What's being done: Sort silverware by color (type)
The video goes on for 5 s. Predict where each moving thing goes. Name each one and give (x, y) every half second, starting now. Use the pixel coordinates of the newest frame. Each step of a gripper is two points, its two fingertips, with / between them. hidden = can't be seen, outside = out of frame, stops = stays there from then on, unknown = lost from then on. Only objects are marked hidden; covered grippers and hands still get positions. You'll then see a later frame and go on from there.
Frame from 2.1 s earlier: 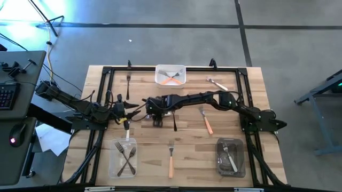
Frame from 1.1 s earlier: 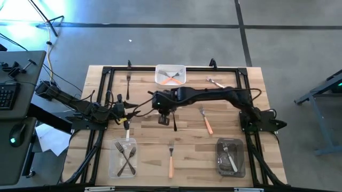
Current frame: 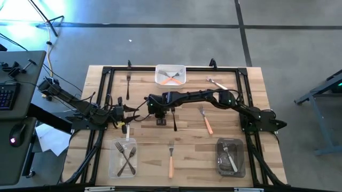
robot's left gripper: (139, 110)/(140, 115) (139, 110)/(140, 115) (139, 110)/(140, 115) (139, 110)/(140, 115) (139, 110)/(140, 115) (140, 112)/(141, 116) (141, 113)/(142, 117) (142, 114)/(142, 119) (143, 116)/(143, 121) stops
robot's right gripper: (156, 116)/(156, 114) (155, 115)/(155, 115) (181, 121)/(181, 120) (208, 147)/(208, 147) (227, 163)/(228, 162) (233, 155)/(235, 154) (224, 156)/(227, 152) (199, 144)/(199, 144) (169, 143)/(169, 143) (163, 133)/(163, 133) (172, 124)/(172, 124)

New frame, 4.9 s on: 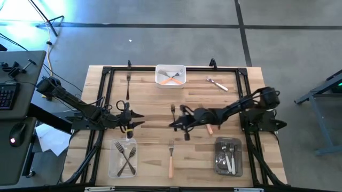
orange-handled fork: (206, 120) (206, 120) (206, 120) (206, 120) (206, 120) (197, 107) (185, 91) (173, 75) stops
robot's left gripper: (144, 117)/(145, 122) (146, 118)/(146, 120) (144, 115)/(145, 115) (144, 115)/(145, 115) (144, 115)/(144, 116) (144, 115)/(144, 116) (145, 115)/(145, 116) stops
robot's right gripper: (169, 126)/(169, 126) (186, 116)/(186, 116) (193, 112)/(193, 112) (202, 119)/(206, 116) (202, 116)/(204, 115) (198, 118)/(198, 117) (181, 96)/(181, 96) (167, 70)/(167, 70) (168, 73)/(168, 72) (167, 74)/(168, 72) (168, 69)/(169, 67)

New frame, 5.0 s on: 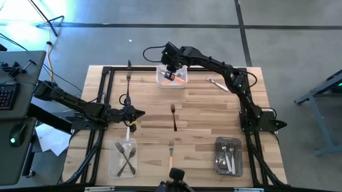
robot's left gripper: (145, 113)/(146, 113) (145, 111)/(145, 112) (146, 111)/(146, 112) (148, 113)/(148, 113) (149, 114)/(149, 115) (153, 117)/(153, 119) (152, 106)/(154, 110) (135, 89)/(140, 92) (125, 83)/(131, 85) stops
robot's right gripper: (168, 69)/(169, 67) (158, 77)/(158, 77) (169, 88)/(169, 88) (192, 92)/(192, 92) (201, 93)/(201, 93) stops

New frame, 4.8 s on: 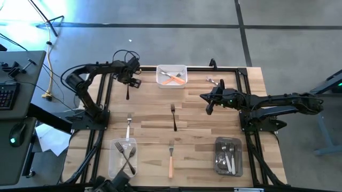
black fork: (128, 86) (129, 87) (128, 90) (126, 93) (122, 105) (116, 128) (116, 152) (117, 161) (117, 162) stops
robot's left gripper: (126, 83)/(131, 85) (129, 85)/(130, 86) (129, 88)/(129, 88) (130, 89)/(130, 89) (126, 98)/(127, 98) (123, 122)/(123, 122) (122, 143)/(122, 143) (123, 154)/(123, 154) (123, 154)/(123, 154) (120, 154)/(121, 155) (120, 156)/(121, 157)
robot's right gripper: (200, 95)/(200, 95) (200, 96)/(200, 96) (200, 96)/(200, 96) (200, 96)/(200, 96) (200, 96)/(200, 96) (200, 96)/(200, 96) (200, 96)/(200, 96) (200, 101)/(200, 101) (200, 105)/(200, 105) stops

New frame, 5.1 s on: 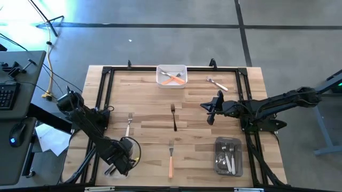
black fork: (116, 164) (116, 164) (116, 163) (115, 162) (116, 163) (116, 164) (119, 160) stops
robot's left gripper: (121, 156)/(123, 158) (121, 152)/(124, 157) (122, 158)/(122, 158) (123, 155)/(123, 156) (122, 153)/(122, 153) (125, 149)/(125, 149) (136, 140)/(136, 140) (126, 148)/(126, 148) (125, 152)/(125, 153) (126, 151)/(126, 151) (140, 138)/(140, 139)

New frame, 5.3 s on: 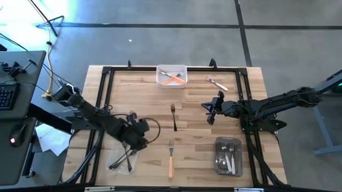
robot's left gripper: (146, 130)/(146, 130) (135, 130)/(135, 131) (129, 129)/(129, 129) (124, 132)/(124, 132) (131, 126)/(131, 126) (151, 118)/(151, 118) (160, 113)/(160, 113) stops
robot's right gripper: (201, 105)/(201, 105) (201, 105)/(201, 105) (202, 105)/(202, 105) (204, 107)/(204, 107) (207, 102)/(207, 101) (215, 86)/(217, 84) (213, 81)/(216, 77) (215, 83)/(217, 80) (214, 86)/(216, 83) (215, 86)/(215, 85) (211, 84)/(211, 84)

